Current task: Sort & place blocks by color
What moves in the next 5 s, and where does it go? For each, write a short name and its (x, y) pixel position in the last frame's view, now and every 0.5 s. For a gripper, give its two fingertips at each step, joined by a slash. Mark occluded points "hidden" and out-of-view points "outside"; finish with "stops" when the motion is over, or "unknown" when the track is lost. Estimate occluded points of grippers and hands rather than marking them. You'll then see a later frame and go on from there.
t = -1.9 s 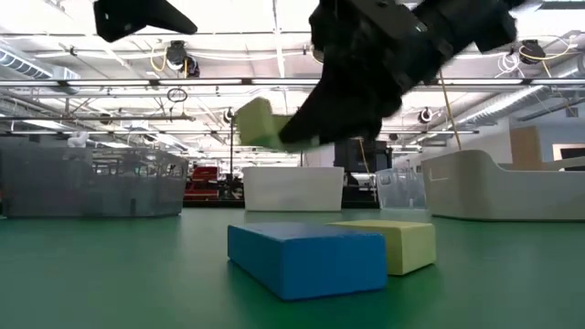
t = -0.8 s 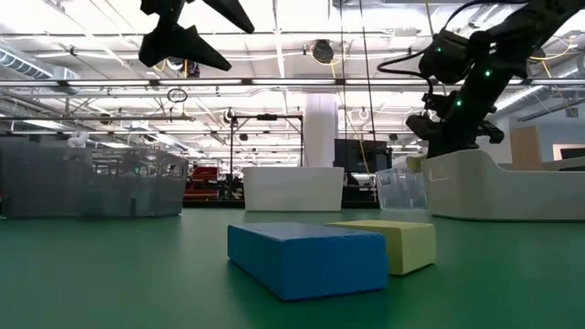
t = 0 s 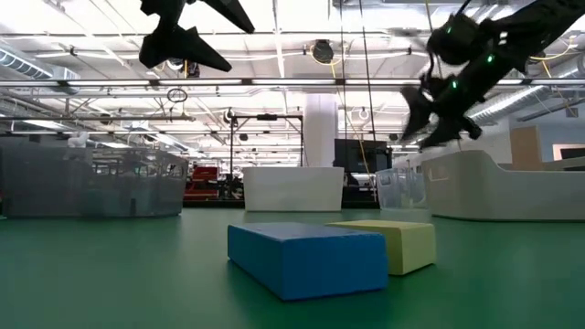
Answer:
teal block: hidden hidden hidden hidden hidden hidden (156, 75) (198, 77) (175, 101) (133, 120) (124, 123)
robot's left gripper: (231, 68)/(251, 33) (56, 57)/outside outside outside outside outside (172, 75)/(169, 66) (221, 65)/(227, 59) (178, 107)/(186, 107) (120, 126)/(130, 129) (103, 130)/(118, 130)
robot's right gripper: (402, 144)/(419, 151) (369, 39)/(372, 64) (364, 30)/(367, 59) (362, 24)/(366, 53) (362, 22)/(366, 52) (363, 21)/(367, 53) (365, 15)/(367, 50) (364, 18)/(368, 52) (365, 20)/(368, 54) (366, 27)/(370, 61) (372, 5)/(373, 43)

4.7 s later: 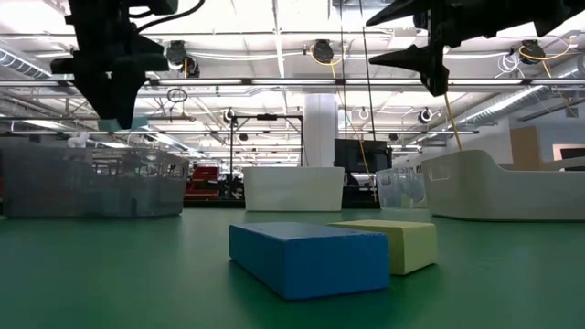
yellow rectangular block: (383, 245) (383, 245) (383, 245) (383, 245) (383, 245) (383, 245) (381, 245) (369, 245) (359, 228) (355, 141) (381, 96)
teal block: (122, 123) (125, 123) (128, 123) (137, 151) (151, 207) stops
blue rectangular block: (306, 259) (306, 259) (306, 259) (306, 259) (306, 259) (306, 259) (284, 260) (173, 266) (72, 271) (11, 268) (11, 268)
robot's left gripper: (114, 129)/(126, 130) (102, 129)/(117, 129) (110, 129)/(125, 129) (124, 127)/(136, 126) (112, 127)/(143, 123) (171, 103)/(193, 79) (196, 42)/outside (187, 36)/outside (187, 36)/outside (182, 50)/outside (194, 62)/(217, 8)
robot's right gripper: (366, 26)/(370, 60) outside/(372, 18) outside outside outside/(316, 41) (359, 50)/(339, 92) (425, 142)/(361, 161) (397, 280)/(330, 260) (378, 295)/(352, 285) (351, 148)/(341, 153) (380, 101)/(387, 105)

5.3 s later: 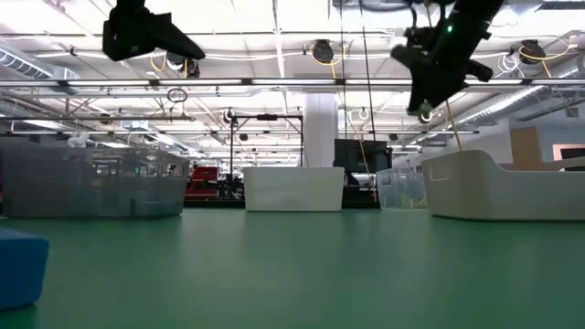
yellow rectangular block: (421, 109) (434, 140) (419, 186) (412, 205) stops
blue rectangular block: (11, 268) (11, 268) (11, 268) (10, 272) (10, 279) (30, 266) (137, 171) (243, 76) (306, 59) stops
robot's left gripper: (200, 55)/outside (197, 36)/outside (154, 78)/(86, 20) (78, 111)/outside (67, 131)/outside (45, 265)/outside outside (230, 90)/(218, 81) (296, 68)/(301, 63) (301, 64)/(308, 61) (300, 65)/(307, 63)
robot's right gripper: (410, 110)/(421, 111) (425, 138)/(439, 137) (417, 142)/(437, 143) (364, 84)/(380, 101) (346, 60)/(361, 82) (344, 65)/(360, 88) (345, 63)/(360, 88) (345, 58)/(360, 86) (337, 46)/(351, 77) (304, 26)/(314, 61) (301, 59)/(302, 64)

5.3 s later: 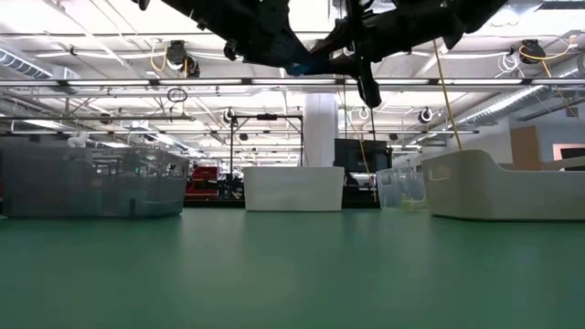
blue rectangular block: (310, 63) (319, 100) (324, 130) (319, 136) hidden hidden hidden hidden hidden hidden hidden
robot's left gripper: (298, 65)/(312, 60) (284, 65)/(302, 62) (291, 8)/outside outside outside (223, 5)/outside (158, 33)/(165, 15) (169, 74)/(178, 58) (184, 100)/(191, 78) (174, 117)/(179, 95) (167, 137)/(174, 121)
robot's right gripper: (301, 64)/(303, 69) (316, 98)/(318, 102) (317, 131)/(319, 133) (310, 132)/(315, 139) (307, 97)/(315, 115) (344, 69)/(353, 83) (363, 78)/(374, 92) (374, 113)/(385, 124) (372, 113)/(381, 129) (385, 137)/(396, 153) (396, 143)/(407, 159)

